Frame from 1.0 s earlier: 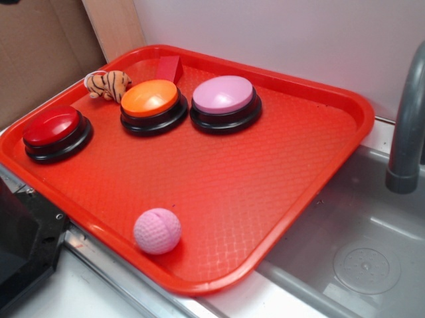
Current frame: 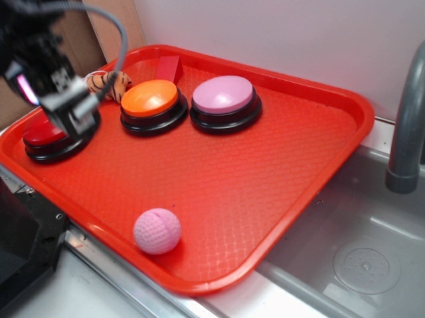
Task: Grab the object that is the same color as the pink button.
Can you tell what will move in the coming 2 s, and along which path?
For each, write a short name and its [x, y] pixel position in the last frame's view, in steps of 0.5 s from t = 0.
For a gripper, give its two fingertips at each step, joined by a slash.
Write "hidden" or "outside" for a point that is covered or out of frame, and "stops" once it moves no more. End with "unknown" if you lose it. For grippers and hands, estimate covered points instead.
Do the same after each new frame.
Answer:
pink dimpled ball: [157, 231] [157, 231] [157, 231] [144, 206] [108, 103]
robot's right gripper: [24, 108]/[53, 134] [103, 193]/[133, 228] [138, 231]/[169, 271] [135, 226]/[157, 254] [96, 114]/[116, 128]

